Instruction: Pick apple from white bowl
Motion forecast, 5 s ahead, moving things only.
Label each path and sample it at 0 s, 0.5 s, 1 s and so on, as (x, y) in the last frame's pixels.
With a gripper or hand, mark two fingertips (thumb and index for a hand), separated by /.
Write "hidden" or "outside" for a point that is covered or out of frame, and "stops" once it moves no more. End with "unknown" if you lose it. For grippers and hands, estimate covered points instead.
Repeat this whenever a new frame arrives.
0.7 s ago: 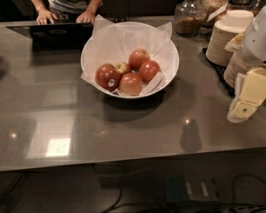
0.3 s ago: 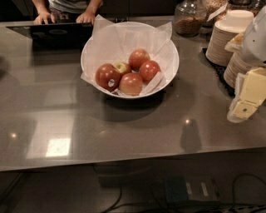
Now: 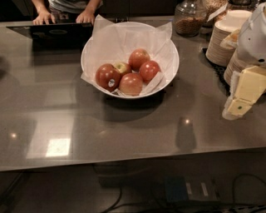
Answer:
robot gripper: (227, 116)/(221, 45) (212, 111)/(204, 40) (199, 107)/(191, 37) (183, 101)/(172, 31) (173, 98)/(160, 28) (159, 93)/(146, 27) (146, 89)/(132, 27) (135, 86)/(122, 30) (130, 84)/(117, 35) (127, 83)/(113, 38) (123, 84)/(108, 42)
hand on the left: (55, 20)/(54, 23) (55, 21)/(53, 24) (55, 21)/(53, 24) (55, 21)/(53, 24) (55, 21)/(53, 24) (55, 21)/(53, 24) (57, 20)/(54, 24) (59, 20)/(55, 23) (60, 21)/(55, 24) stops

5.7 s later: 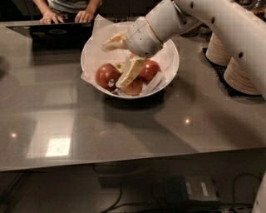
red apple with sticker: (108, 77) (108, 77) (108, 77) (108, 77) (108, 77) (108, 77) (106, 75) (107, 76) (108, 75) (122, 72) (136, 69)
robot gripper: (118, 86)/(102, 48) (113, 85)/(100, 54) (112, 87)/(99, 57) (114, 89)/(100, 60) (113, 92)/(99, 64) (113, 92)/(98, 66) (111, 89)/(98, 67) (112, 90)/(98, 68) (112, 90)/(99, 66) (126, 89)/(112, 61) (139, 87)/(125, 56)
hand on the left: (64, 22)/(57, 24) (67, 20)/(62, 23) (66, 19)/(60, 23) (64, 19)/(58, 23) (71, 21)/(66, 23) (67, 19)/(62, 23) (69, 17)/(66, 22) (66, 19)/(61, 23) (67, 18)/(64, 23) (65, 19)/(60, 23) (63, 20)/(56, 23)

